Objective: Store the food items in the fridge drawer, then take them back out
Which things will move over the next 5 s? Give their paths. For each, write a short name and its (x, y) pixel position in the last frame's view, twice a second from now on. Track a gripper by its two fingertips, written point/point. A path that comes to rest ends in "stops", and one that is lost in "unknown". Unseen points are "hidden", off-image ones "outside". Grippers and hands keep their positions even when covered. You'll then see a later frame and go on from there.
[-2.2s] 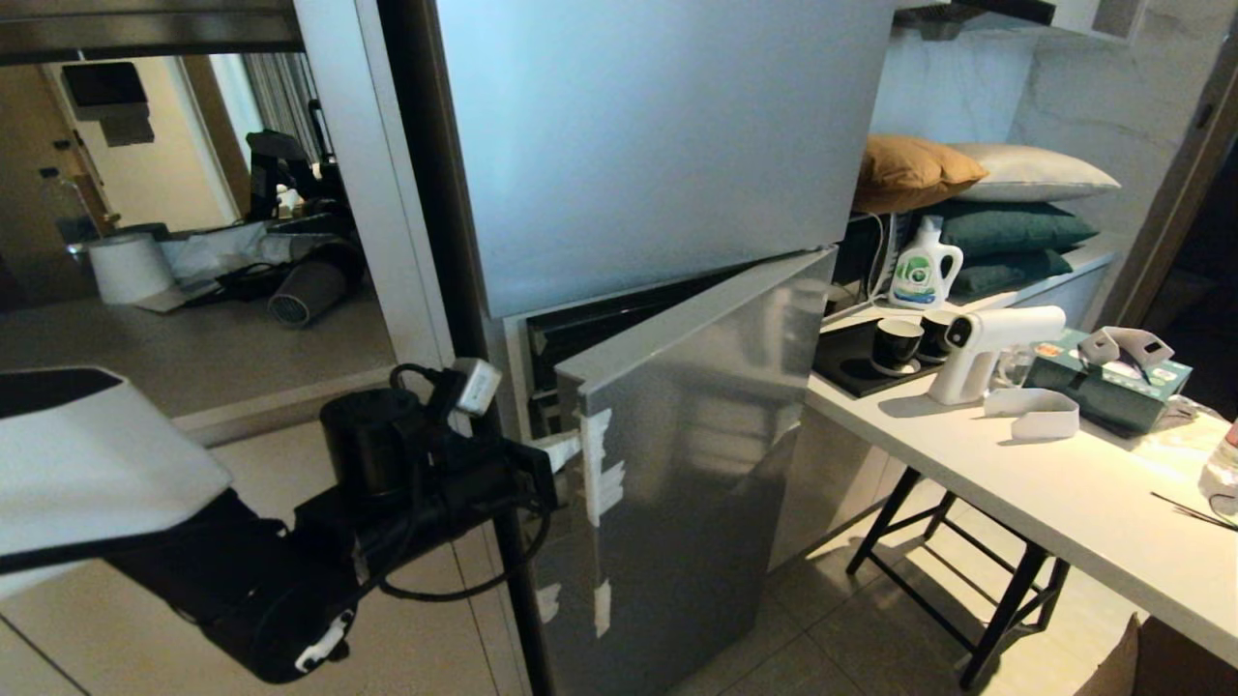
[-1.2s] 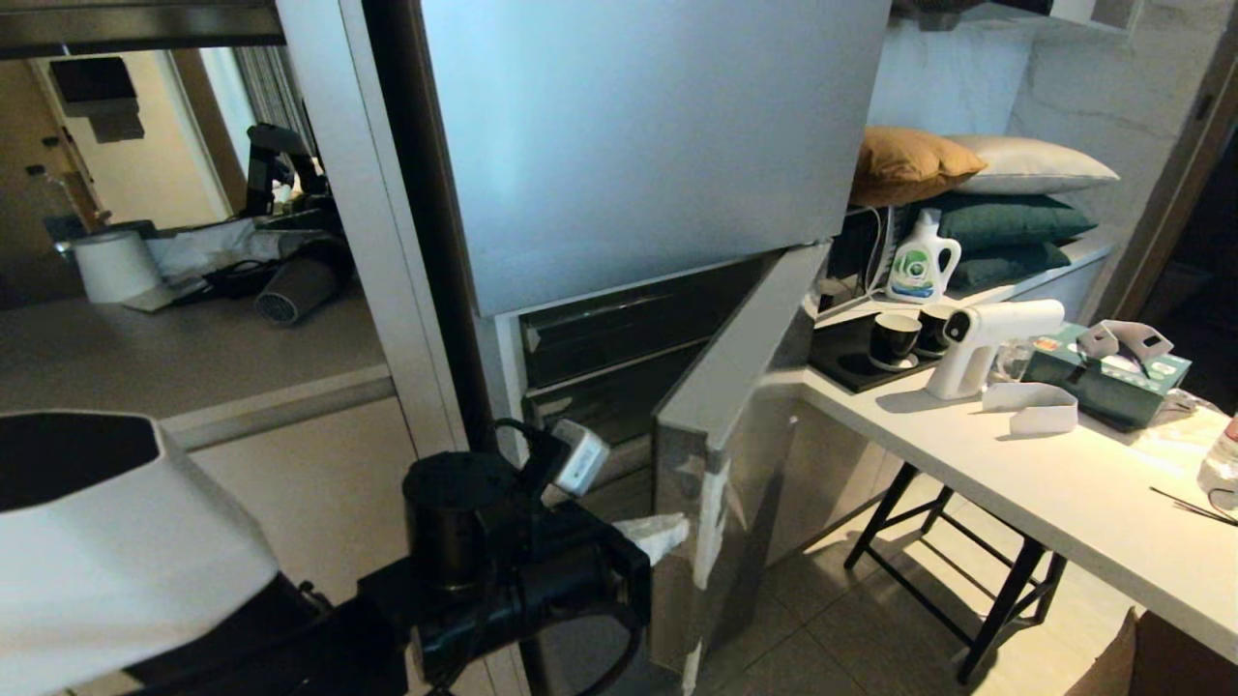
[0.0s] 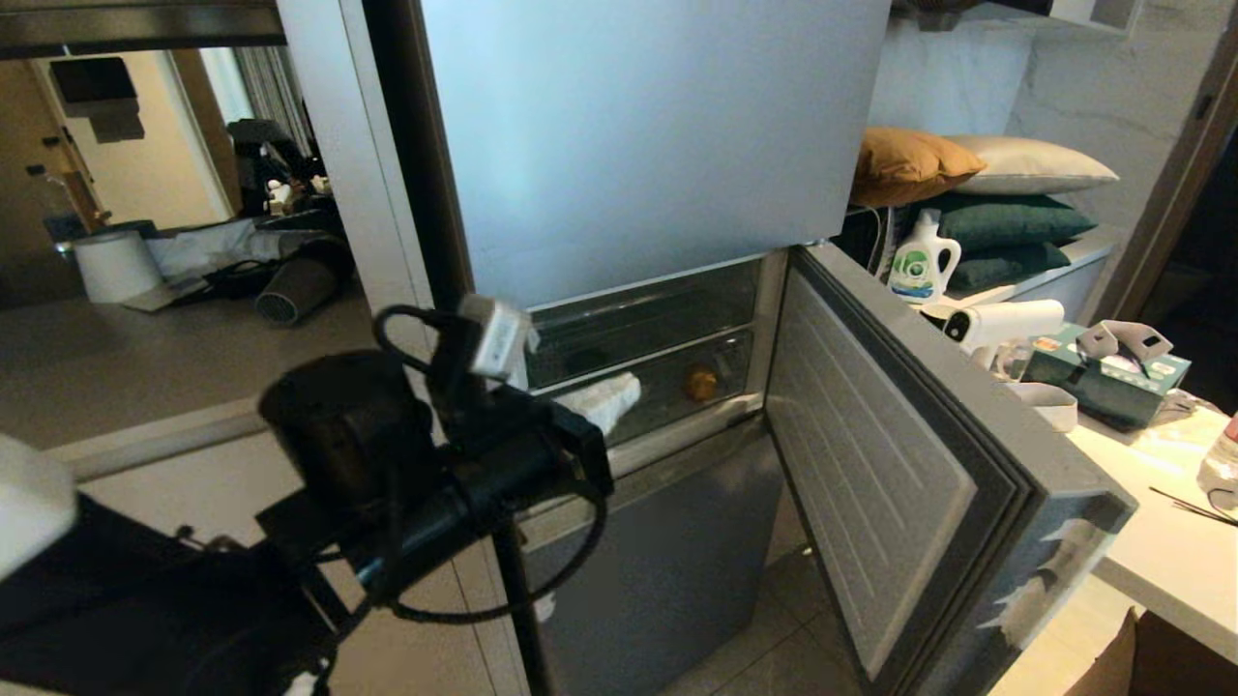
silver fridge door: (905, 470) (944, 468) (958, 465) (969, 462) (969, 462) (969, 462) (969, 462) (969, 462) (973, 461) (989, 450) (1005, 438)
left gripper: (640, 391)/(632, 377) (425, 266)/(412, 246) outside outside outside outside outside outside outside outside outside
right gripper: outside outside outside outside outside outside outside (1157, 510)/(1163, 503) (1107, 469)/(1113, 462) (1105, 450)/(1110, 442) (1151, 485)/(1158, 476)

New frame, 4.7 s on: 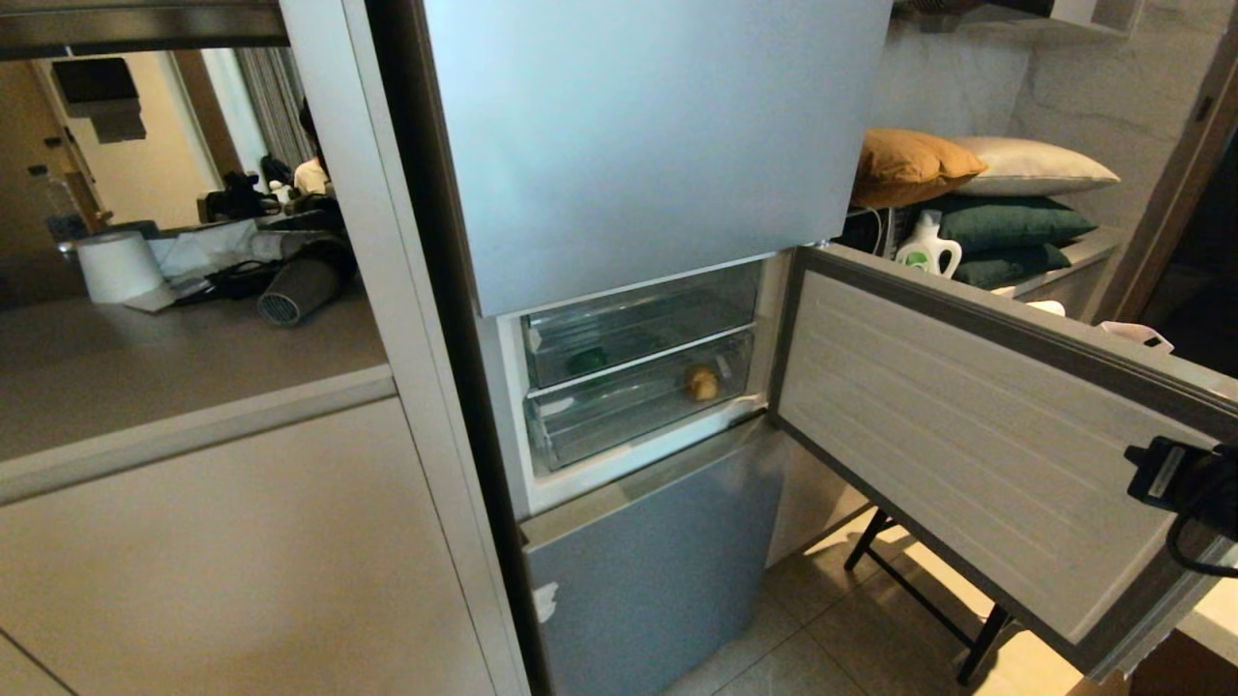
silver fridge door: (1000, 443) (1008, 435) (1008, 435) (1008, 435) (1008, 435) (1008, 435) (1008, 435) (1008, 435) (1014, 419) (1020, 402) (1030, 376)
clear plastic drawer: (629, 389) (629, 389) (629, 389) (629, 389) (629, 389) (629, 389) (629, 389) (629, 389) (629, 375) (629, 361) (629, 340)
green bell pepper: (586, 362) (586, 362) (586, 362) (586, 362) (586, 362) (586, 362) (586, 362) (586, 362) (585, 350) (583, 338) (582, 321)
golden bread roll: (702, 385) (702, 385) (702, 385) (702, 385) (702, 385) (702, 385) (702, 385) (702, 385) (703, 373) (704, 360) (705, 342)
right gripper: (1126, 454)/(1132, 447) (1170, 508)/(1178, 499) outside outside outside outside outside outside outside outside outside

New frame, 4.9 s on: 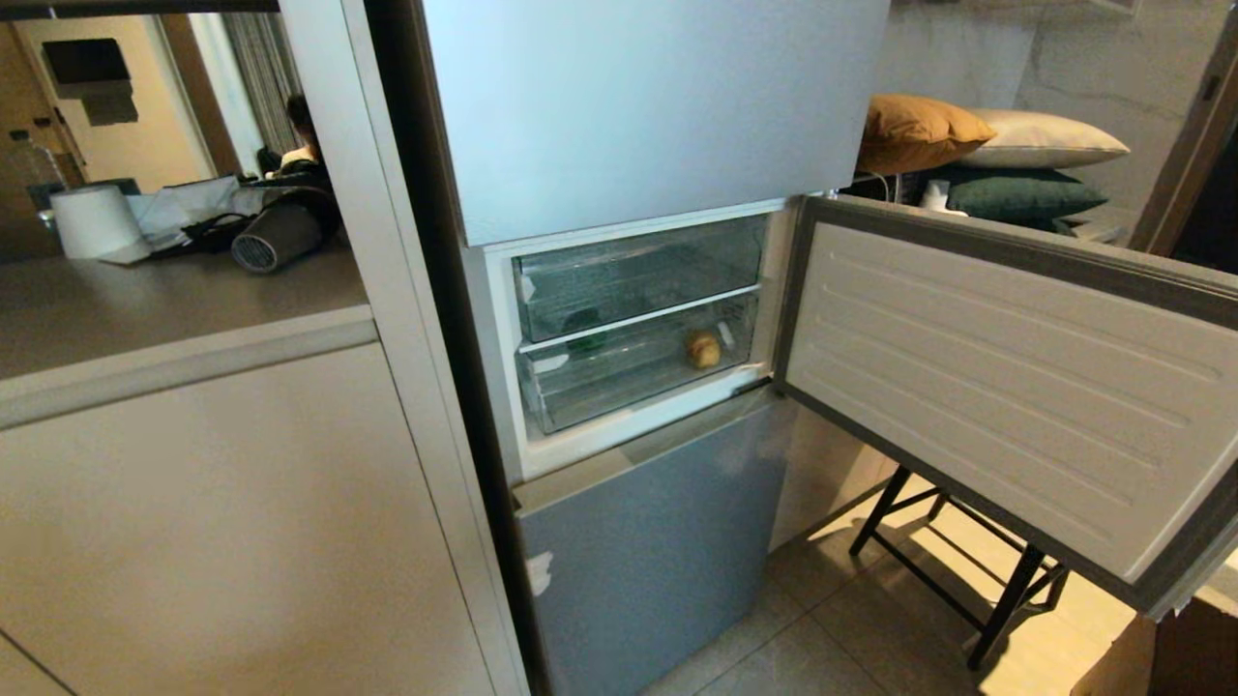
silver fridge door: (1027, 389) (1036, 341) (1046, 294) (1064, 302) (1085, 312) (1114, 326) (1122, 329) (1122, 329) (1140, 323) (1163, 319) (1170, 319)
clear plastic drawer: (629, 348) (629, 318) (629, 286) (628, 294) (626, 305) (625, 328) (625, 334) (625, 334) (664, 334) (728, 338) (746, 338)
green bell pepper: (582, 329) (581, 301) (580, 273) (578, 280) (575, 289) (570, 306) (569, 311) (569, 311) (603, 311) (653, 310) (666, 309)
golden bread roll: (704, 350) (706, 320) (708, 290) (712, 298) (717, 309) (722, 327) (723, 333) (723, 333) (763, 331) (818, 331) (833, 329)

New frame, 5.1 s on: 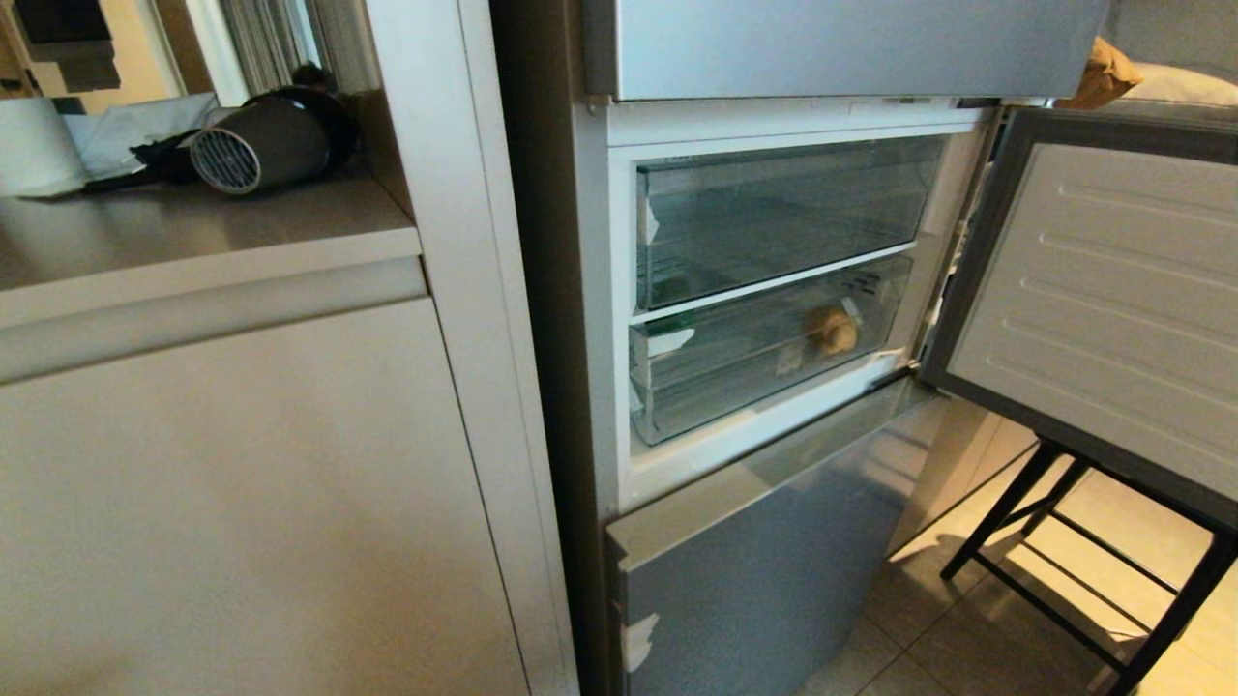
right gripper: outside outside outside (915, 436)/(977, 420) (822, 420)/(890, 388) (783, 406)/(853, 370) (777, 394)/(846, 350) (770, 383)/(840, 330) (777, 348)/(849, 294) (783, 331)/(857, 279) (787, 313)/(865, 263)

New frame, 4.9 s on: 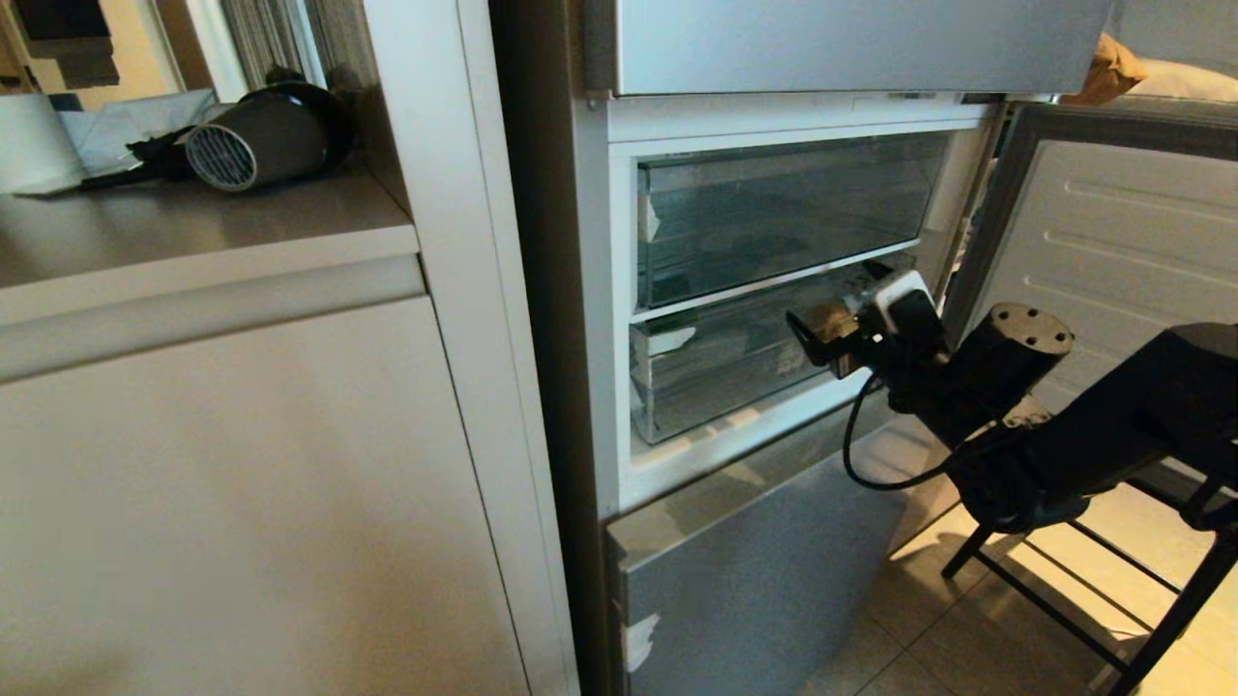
clear plastic drawer: (747, 338) (747, 338) (747, 338) (747, 338) (747, 338) (747, 339) (756, 344) (778, 357) (804, 372) (816, 382) (820, 385)
green bell pepper: (667, 309) (667, 309) (667, 309) (667, 309) (667, 309) (668, 310) (679, 313) (700, 322) (725, 336) (735, 343) (739, 346)
golden bread roll: (834, 329) (834, 329) (834, 329) (834, 329) (834, 329) (835, 329) (849, 333) (881, 347) (921, 367) (937, 376) (942, 379)
right gripper: (787, 313)/(865, 263) (788, 312)/(865, 262) (789, 312)/(866, 261) (788, 311)/(865, 261) (785, 311)/(863, 261) (790, 310)/(870, 261) (805, 317)/(884, 267) (830, 339)/(918, 280) (864, 371)/(958, 305) (888, 394)/(987, 327) (921, 402)/(1029, 330)

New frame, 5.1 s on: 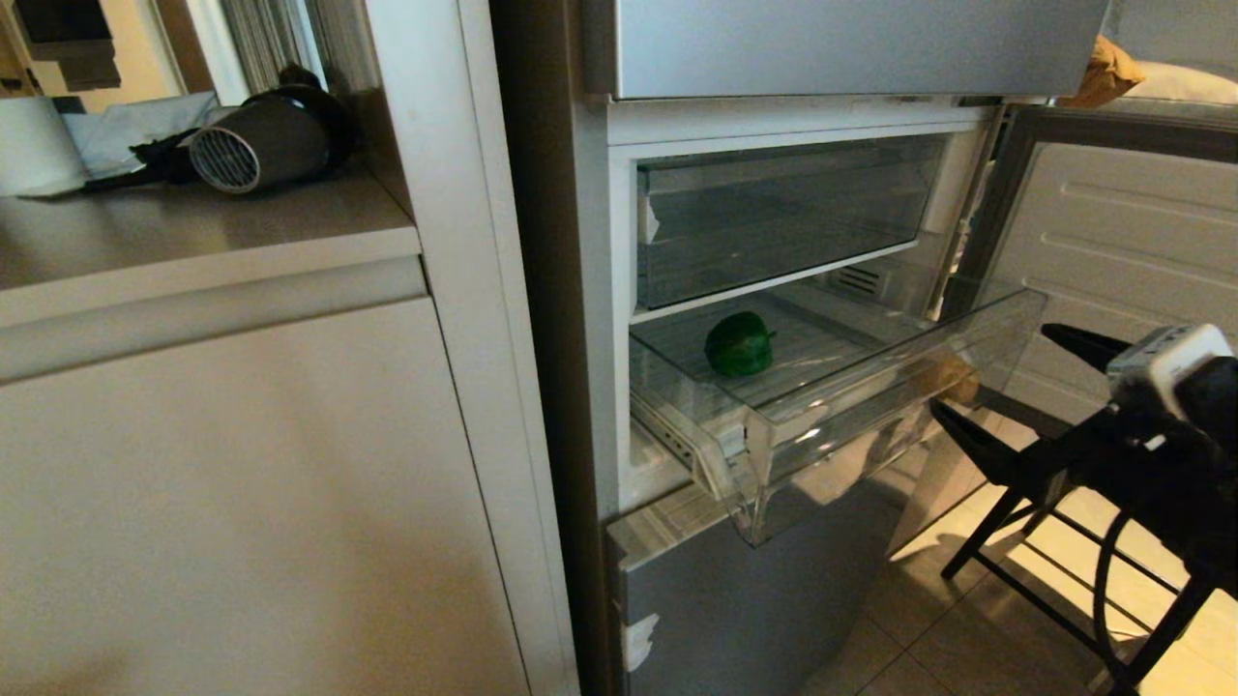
silver fridge door: (1170, 319) (1170, 319) (1170, 319) (1170, 319) (1170, 319) (1165, 340) (1148, 385) (1127, 430) (1116, 454) (1110, 464) (1110, 464)
clear plastic drawer: (820, 385) (820, 385) (820, 385) (820, 385) (820, 385) (816, 401) (807, 440) (798, 478) (793, 497) stops
green bell pepper: (739, 346) (739, 346) (739, 346) (739, 346) (739, 346) (738, 361) (733, 397) (729, 433) (727, 452) stops
golden bread roll: (942, 379) (942, 379) (942, 379) (942, 379) (942, 379) (936, 396) (919, 429) (897, 460) (886, 476) stops

